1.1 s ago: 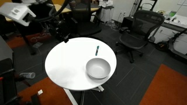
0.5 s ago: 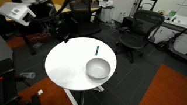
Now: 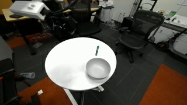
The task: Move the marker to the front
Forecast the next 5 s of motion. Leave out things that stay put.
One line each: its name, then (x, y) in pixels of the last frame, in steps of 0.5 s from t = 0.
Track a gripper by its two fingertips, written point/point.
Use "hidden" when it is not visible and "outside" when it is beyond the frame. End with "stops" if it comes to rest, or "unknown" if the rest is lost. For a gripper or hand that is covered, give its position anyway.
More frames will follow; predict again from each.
gripper: (73, 37)/(60, 34) (88, 32)/(75, 31) (97, 40)/(85, 40) (102, 42)/(92, 42) (104, 43)/(94, 43) (105, 46)/(96, 46) (104, 49)/(95, 48) (103, 51)/(94, 50) (102, 53)/(94, 52) (99, 53)/(97, 52) (99, 51)/(97, 51)

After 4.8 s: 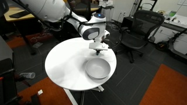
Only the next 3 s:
teal marker: (98, 50) (96, 49) (88, 53) (80, 60) (73, 66) (73, 68) (73, 68)
gripper: (99, 52)/(97, 52) (98, 51)/(96, 50) (89, 55)/(87, 55) (80, 63)/(78, 62) (74, 68)/(72, 67) (77, 68)/(70, 64) (79, 65)/(68, 61)

